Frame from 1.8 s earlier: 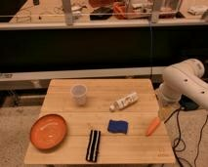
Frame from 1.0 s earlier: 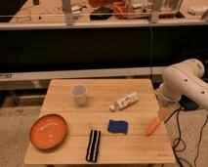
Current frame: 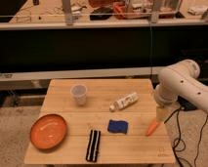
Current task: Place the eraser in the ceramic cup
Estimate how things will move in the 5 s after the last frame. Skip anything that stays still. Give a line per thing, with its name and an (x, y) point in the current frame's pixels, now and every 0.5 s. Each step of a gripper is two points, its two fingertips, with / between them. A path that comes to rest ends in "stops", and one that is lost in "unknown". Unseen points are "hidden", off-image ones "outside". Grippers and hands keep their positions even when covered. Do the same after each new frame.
robot's right gripper: (157, 121)/(150, 98) (141, 124)/(134, 100) (132, 127)/(124, 103) (124, 131)/(116, 107) (118, 133)/(109, 109) (110, 136)/(101, 113) (104, 140)/(93, 118) (102, 144)/(89, 123) (101, 146)/(88, 126) (100, 145)/(87, 126) (100, 143)/(86, 126)

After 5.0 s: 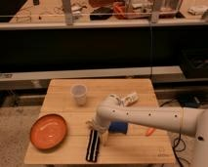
robot's right gripper: (100, 143)/(86, 126) (100, 141)/(85, 125) (100, 139)/(85, 124) (100, 138)/(84, 123) stops

